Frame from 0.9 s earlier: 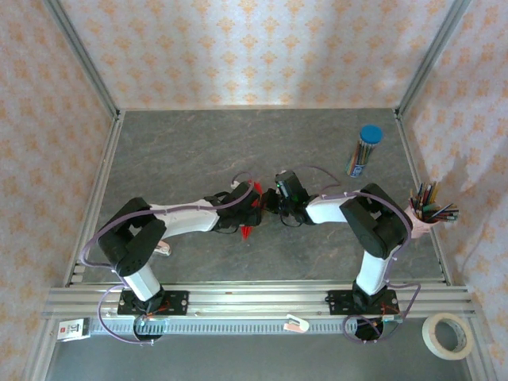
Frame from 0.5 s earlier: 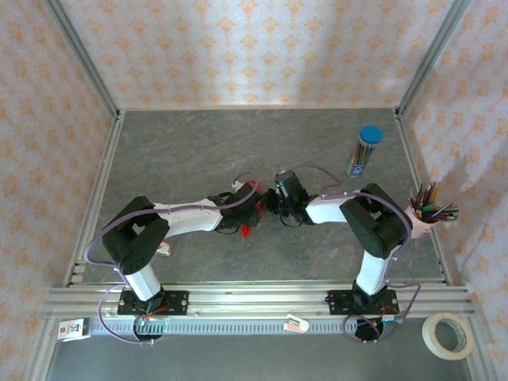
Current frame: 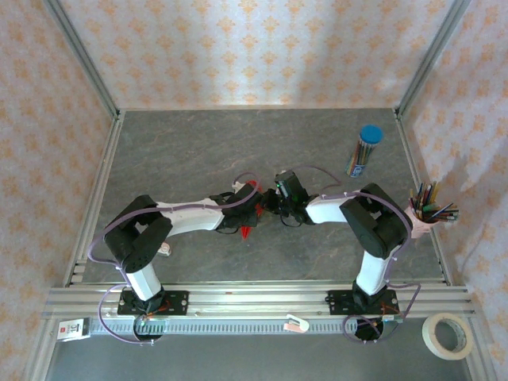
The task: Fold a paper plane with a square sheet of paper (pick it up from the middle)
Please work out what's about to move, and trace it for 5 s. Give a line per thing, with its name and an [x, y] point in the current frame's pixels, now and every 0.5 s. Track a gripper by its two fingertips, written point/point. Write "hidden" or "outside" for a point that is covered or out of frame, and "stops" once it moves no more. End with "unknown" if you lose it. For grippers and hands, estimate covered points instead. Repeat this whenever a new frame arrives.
red folded paper plane: [250, 207] [250, 207] [250, 182] [249, 165] stops
robot's left gripper: [244, 215]/[250, 215] [246, 215]/[249, 215] [248, 197]/[248, 197] [247, 168]/[247, 168] [245, 170]/[250, 171] [243, 172]/[252, 172] [243, 172]/[253, 171] [230, 149]/[248, 146] [154, 173]/[181, 160] [124, 197]/[151, 182] [133, 185]/[160, 176]
robot's right gripper: [261, 201]/[262, 202] [263, 192]/[270, 195] [278, 185]/[293, 192] [288, 177]/[306, 186] [286, 177]/[305, 184] [284, 177]/[303, 184] [284, 177]/[303, 185] [296, 154]/[318, 163] [331, 164]/[359, 174] [358, 176]/[385, 189] [355, 176]/[382, 187]

